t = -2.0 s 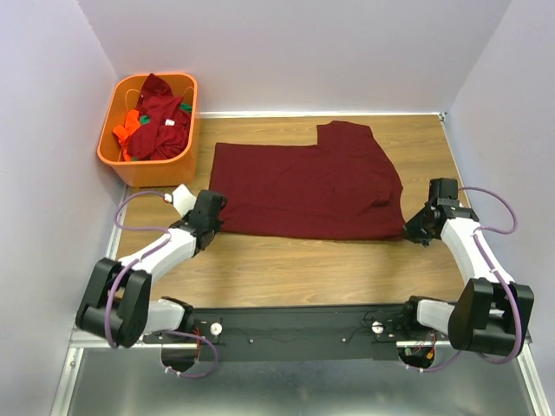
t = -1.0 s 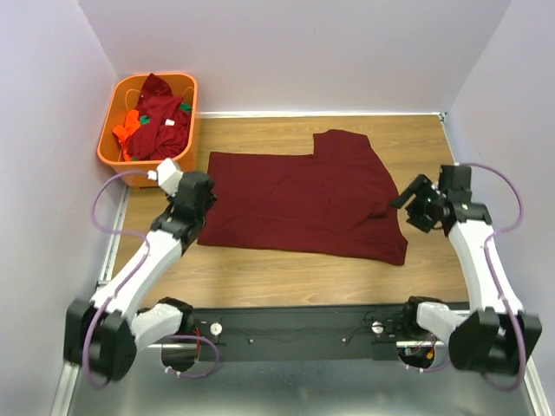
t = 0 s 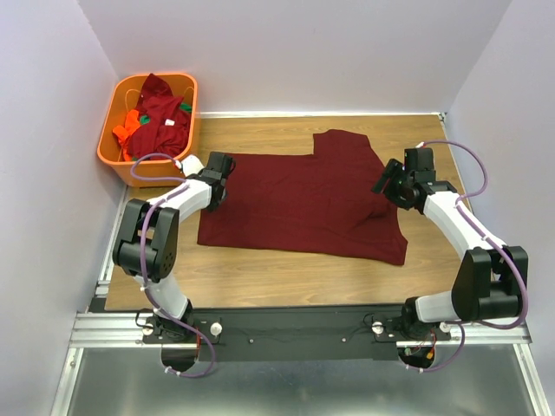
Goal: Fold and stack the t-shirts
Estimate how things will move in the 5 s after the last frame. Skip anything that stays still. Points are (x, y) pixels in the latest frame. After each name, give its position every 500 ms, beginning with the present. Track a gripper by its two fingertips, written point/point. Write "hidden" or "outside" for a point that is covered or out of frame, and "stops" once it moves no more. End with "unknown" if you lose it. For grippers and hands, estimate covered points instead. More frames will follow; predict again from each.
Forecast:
robot's left gripper: (208, 204)/(212, 200) (209, 206)/(211, 205) (209, 200)/(209, 200) (210, 200)/(210, 200) (210, 202)/(210, 202) (210, 202)/(210, 202) (209, 202)/(209, 202) (208, 202)/(208, 202) (202, 203)/(202, 203) (200, 206)/(200, 206) (195, 202)/(204, 195)
robot's right gripper: (374, 189)/(391, 199) (372, 189)/(389, 199) (360, 199)/(375, 206) (337, 195)/(351, 198) (333, 198)/(341, 200) (332, 198)/(335, 199) (336, 196)/(336, 196) (342, 187)/(342, 187) (343, 187)/(343, 187) (341, 187)/(341, 187) (332, 184)/(345, 186)

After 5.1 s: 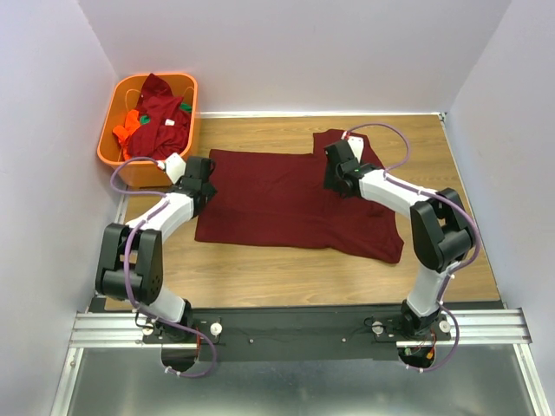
robot's left gripper: (195, 201)/(205, 192) (210, 210)/(222, 202) (224, 211)/(236, 204) (223, 220)/(235, 214) stops
robot's right gripper: (331, 183)/(347, 186) (378, 192)/(388, 197) (378, 208)/(385, 211) (379, 196)/(379, 196) (378, 184)/(378, 184) (357, 181)/(368, 184) (327, 192)/(334, 193) (330, 192)/(330, 192) (323, 187)/(323, 187) (318, 189)/(318, 189) (316, 186)/(329, 188)

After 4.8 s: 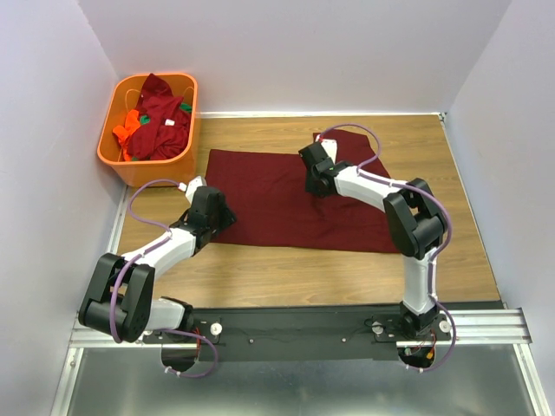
maroon t-shirt: (305, 195) (305, 195) (305, 195) (305, 195) (305, 195) (305, 195) (305, 195) (305, 196) (307, 210) (309, 219) (310, 221)
robot's left gripper: (222, 221)/(233, 215) (222, 221)/(233, 214) (222, 221)/(233, 214) (222, 221)/(233, 214) (222, 221)/(233, 214) (222, 221)/(233, 215) (230, 191)/(241, 184) (245, 218)/(256, 211) (248, 237)/(258, 229) (242, 222)/(254, 213) (215, 152)/(226, 146)
robot's right gripper: (311, 188)/(322, 189) (353, 181)/(365, 184) (360, 184)/(370, 188) (361, 189)/(362, 190) (362, 181)/(362, 181) (359, 177)/(366, 179) (345, 177)/(358, 183) (343, 216)/(361, 227) (351, 220)/(369, 237) (355, 216)/(374, 234) (335, 134)/(358, 144)

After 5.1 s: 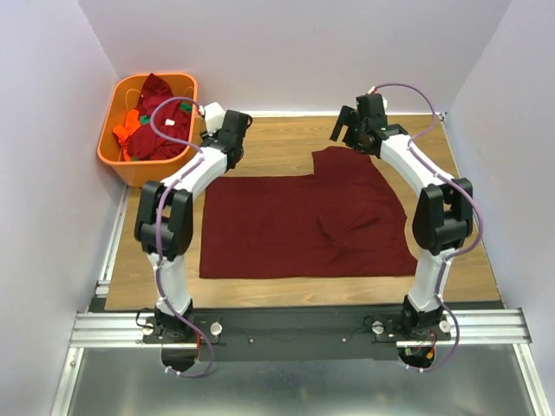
maroon t-shirt: (310, 221) (310, 221) (310, 221) (310, 221) (310, 221) (310, 221) (310, 221) (310, 221) (308, 225) (306, 229) (306, 233)
robot's left gripper: (216, 153)/(226, 148) (206, 170)/(215, 167) (204, 175)/(211, 173) (210, 174)/(211, 174) (211, 178)/(211, 178) (215, 176)/(215, 176) (216, 176)/(216, 176) (212, 170)/(212, 170) (206, 178)/(206, 178) (202, 180)/(202, 180) (199, 189)/(199, 189)
robot's right gripper: (333, 137)/(356, 146) (346, 138)/(369, 146) (351, 137)/(373, 145) (353, 141)/(375, 149) (361, 145)/(380, 153) (359, 150)/(369, 155) (363, 156)/(363, 156) (373, 147)/(373, 147) (386, 164)/(386, 164) (396, 178)/(396, 178) (399, 193)/(399, 193)

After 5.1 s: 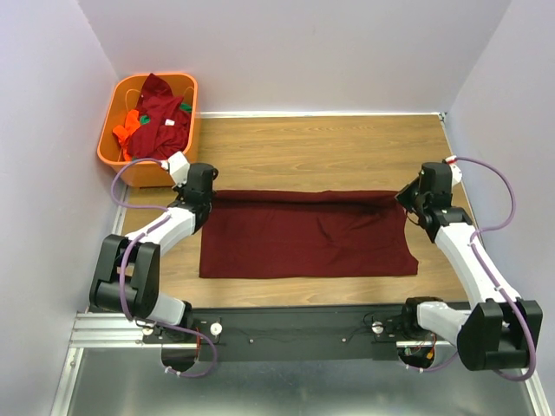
robot's left gripper: (199, 190)/(199, 190) (198, 199)/(198, 199) (201, 210)/(201, 210) (203, 217)/(203, 217) (201, 214)/(201, 214) (195, 219)/(202, 211) (212, 207)/(221, 201) (236, 208)/(244, 203) (244, 207)/(252, 204) (273, 208)/(280, 206) (298, 211)/(304, 211)
robot's right gripper: (400, 193)/(400, 193) (401, 207)/(401, 207) (401, 214)/(401, 214) (400, 218)/(400, 218) (402, 220)/(402, 220) (395, 215)/(406, 227) (356, 205)/(367, 211) (343, 202)/(353, 205) (343, 205)/(343, 205) (347, 207)/(347, 207) (341, 238)/(341, 238)

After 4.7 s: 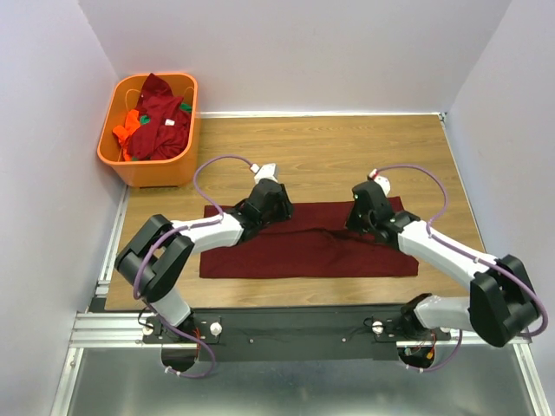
robot's left gripper: (286, 208)/(292, 207) (306, 213)/(313, 213) (332, 214)/(338, 216) (352, 227)/(359, 230) (350, 238)/(357, 242) (347, 242)/(347, 242) (342, 243)/(342, 243) stops
robot's right gripper: (346, 221)/(346, 221) (338, 244)/(338, 244) (348, 222)/(354, 225) (387, 203)/(394, 208) (381, 203)/(388, 208) (381, 205)/(388, 209) (378, 210)/(385, 214) (367, 210)/(375, 215) (366, 214)/(374, 218) (370, 220)/(370, 220) (372, 231)/(372, 231)

